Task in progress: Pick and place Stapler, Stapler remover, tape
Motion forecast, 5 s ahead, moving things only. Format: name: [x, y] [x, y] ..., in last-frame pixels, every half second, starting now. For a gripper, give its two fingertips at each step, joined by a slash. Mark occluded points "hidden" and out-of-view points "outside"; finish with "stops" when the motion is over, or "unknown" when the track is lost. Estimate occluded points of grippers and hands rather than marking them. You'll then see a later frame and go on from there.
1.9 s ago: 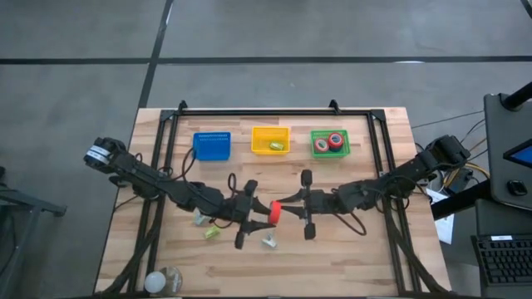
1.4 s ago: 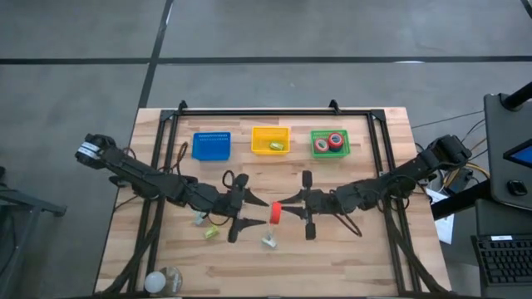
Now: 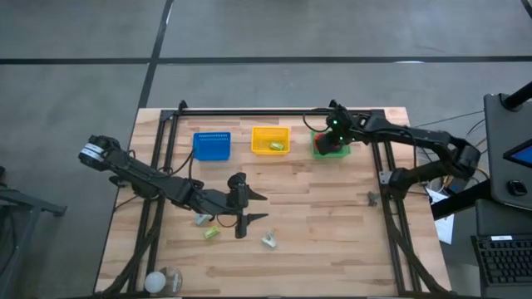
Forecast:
robot's left gripper: [265, 196]/[266, 210] [265, 196]/[266, 210] [265, 196]/[266, 210] [263, 206]/[263, 220] [264, 223]/[262, 237] [269, 237]/[265, 250] [268, 239]/[265, 248] [268, 240]/[266, 246] [267, 240]/[265, 246] [267, 240]/[266, 245] [268, 235]/[268, 235]
robot's right gripper: [325, 140]/[327, 139] [324, 141]/[326, 140] [325, 141]/[331, 137] [320, 145]/[327, 139] [314, 163]/[318, 156] [314, 168]/[318, 161] stops

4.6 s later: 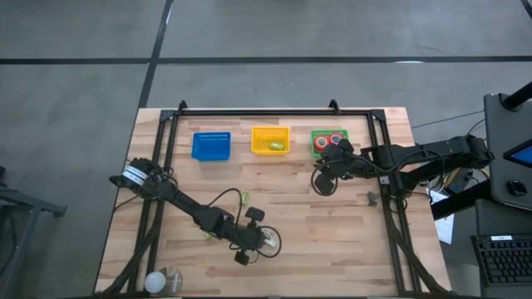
white staple remover: [269, 241] [269, 229] [273, 197] [271, 158] hidden hidden hidden hidden hidden [207, 151] [207, 151]
robot's left gripper: [267, 241]/[266, 244] [269, 231]/[269, 231] [270, 197]/[271, 198] [267, 159]/[268, 159] [249, 149]/[249, 149] [212, 141]/[213, 142] [211, 144]/[211, 144] [213, 144]/[214, 145] [214, 149]/[219, 152] [214, 181]/[219, 187] [199, 203]/[205, 208]
robot's right gripper: [315, 166]/[317, 163] [315, 166]/[317, 163] [314, 172]/[316, 169] [313, 175]/[314, 173] stops

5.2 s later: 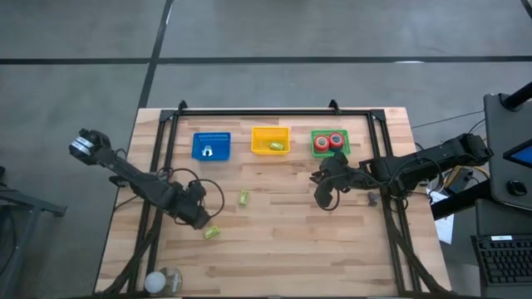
robot's left gripper: [197, 206]/[203, 212] [196, 211]/[201, 216] [199, 211]/[201, 213] [201, 209]/[202, 210] [204, 207]/[204, 208] [204, 207]/[205, 209] [203, 207]/[206, 210] [206, 208]/[206, 209] [214, 192]/[214, 192] [210, 150]/[210, 150] [210, 138]/[211, 139]

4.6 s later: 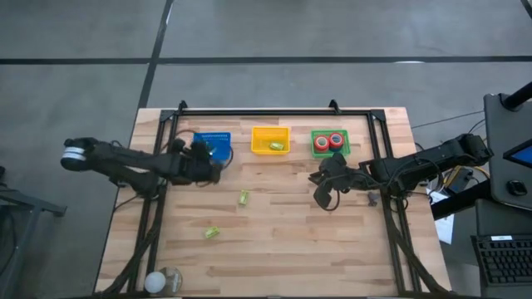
small green stapler: [244, 198] [244, 198] [244, 198] [244, 198] [244, 198] [244, 198] [244, 198] [247, 190] [257, 171] [267, 152] hidden
robot's left gripper: [207, 145]/[208, 145] [210, 138]/[210, 139] [213, 140]/[213, 141] [218, 142]/[223, 145] [242, 185]/[246, 190] [244, 190]/[251, 197] [241, 193]/[249, 200] [242, 193]/[249, 200] [251, 183]/[255, 188] [262, 145]/[266, 149] [262, 135]/[266, 139]

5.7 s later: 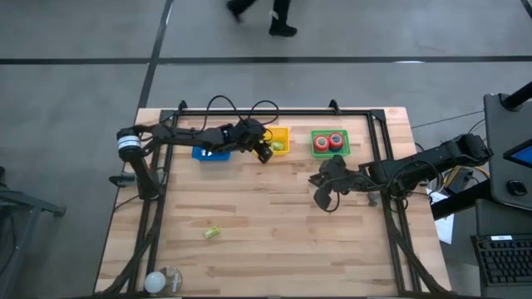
small green stapler: [212, 233] [212, 233] hidden hidden [212, 233] [213, 233] hidden [261, 175] stops
robot's left gripper: [264, 135]/[270, 141] [254, 163]/[257, 172] [230, 216]/[230, 228] [210, 226]/[213, 236] [213, 228]/[215, 238] [213, 230]/[215, 240] [236, 212]/[237, 214] [263, 160]/[264, 163] [265, 153]/[266, 154] [258, 165]/[263, 179] [255, 164]/[261, 180]

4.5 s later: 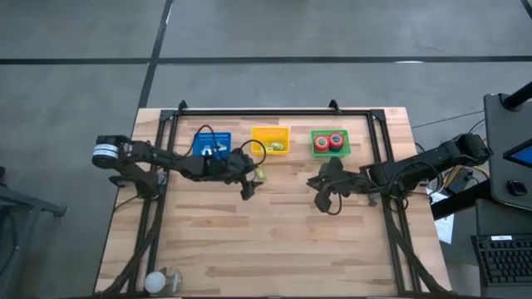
small green stapler: [260, 173] [260, 173] [261, 173] [261, 173] [263, 169] [265, 158] [268, 147] stops
robot's left gripper: [258, 165]/[263, 179] [255, 164]/[261, 180] [260, 164]/[265, 179] [261, 169]/[264, 181] [267, 159]/[270, 170] [262, 131]/[270, 138] [264, 133]/[272, 141] [268, 139]/[275, 149] [278, 180]/[278, 180] [245, 177]/[245, 178] [221, 177]/[221, 179]
robot's right gripper: [307, 183]/[308, 181] [307, 184]/[308, 182] [307, 184]/[307, 182] [307, 184]/[308, 182] [307, 184]/[308, 182] [306, 184]/[307, 182] [306, 185]/[307, 183] [307, 185]/[308, 183] [303, 192]/[303, 192] [320, 192]/[320, 192] [327, 189]/[327, 189]

